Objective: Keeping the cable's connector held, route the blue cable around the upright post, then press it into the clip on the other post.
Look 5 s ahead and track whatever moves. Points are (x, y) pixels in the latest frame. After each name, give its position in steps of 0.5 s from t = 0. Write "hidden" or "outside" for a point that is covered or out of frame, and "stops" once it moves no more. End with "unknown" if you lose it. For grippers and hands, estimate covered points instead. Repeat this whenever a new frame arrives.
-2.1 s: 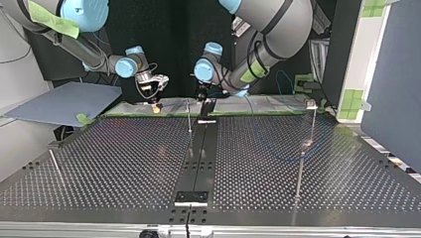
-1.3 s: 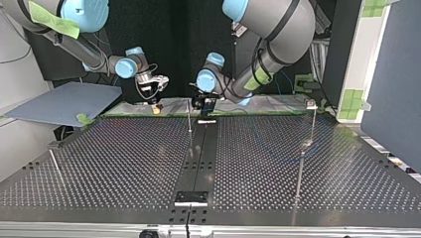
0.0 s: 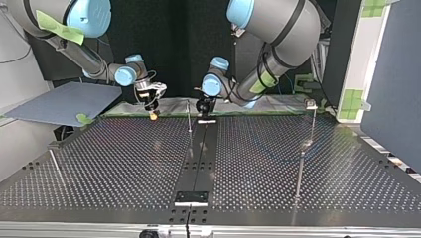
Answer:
robot's left gripper: (198, 114) (201, 117) (201, 118) (202, 116) (204, 111) (202, 104) (198, 101) (194, 99) (192, 98) (189, 95) (186, 93)

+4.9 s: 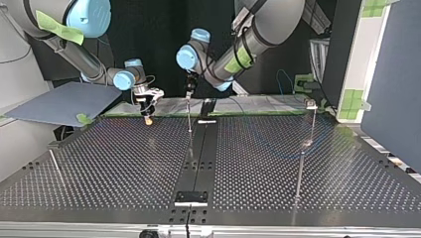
robot's left gripper: (187, 93) (185, 95) (185, 94) (185, 93) (190, 89) (195, 87) (195, 88) (196, 88) (191, 83) (186, 78) (185, 76)

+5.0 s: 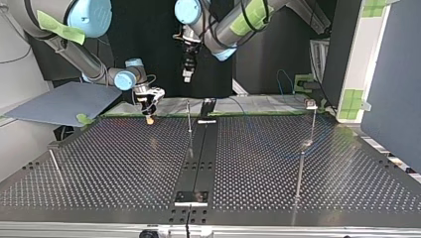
robot's left gripper: (185, 76) (189, 71) (198, 62) (209, 53) (220, 43) (224, 39) stops

